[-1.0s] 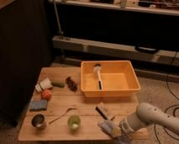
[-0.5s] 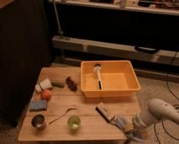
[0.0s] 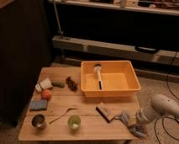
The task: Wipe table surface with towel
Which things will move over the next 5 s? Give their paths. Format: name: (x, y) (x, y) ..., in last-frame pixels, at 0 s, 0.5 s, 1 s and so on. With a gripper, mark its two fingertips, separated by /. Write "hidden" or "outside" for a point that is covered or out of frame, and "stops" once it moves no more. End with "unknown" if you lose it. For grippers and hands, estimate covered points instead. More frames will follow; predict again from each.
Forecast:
blue-gray towel: (131, 125) (133, 122) (130, 109) (122, 108) (114, 121) (115, 131) (125, 125) (137, 115) (130, 108) (119, 108) (116, 116)
robot's right gripper: (129, 123)/(130, 123) (131, 119)/(132, 119) (127, 103)/(128, 103) (118, 100)/(119, 100) (110, 115)/(111, 114) (109, 130)/(110, 129) (123, 126)/(124, 126) (134, 112)/(135, 112) (126, 104)/(127, 105) (112, 100)/(113, 100) (105, 111)/(106, 110)

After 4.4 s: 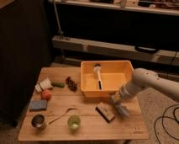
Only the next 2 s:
blue-gray towel: (120, 106) (117, 114) (114, 122) (113, 126) (114, 127)
robot's right gripper: (115, 100)/(116, 100) (105, 108)/(106, 108) (105, 121)/(106, 121) (111, 127)/(112, 127) (111, 128)/(112, 127)

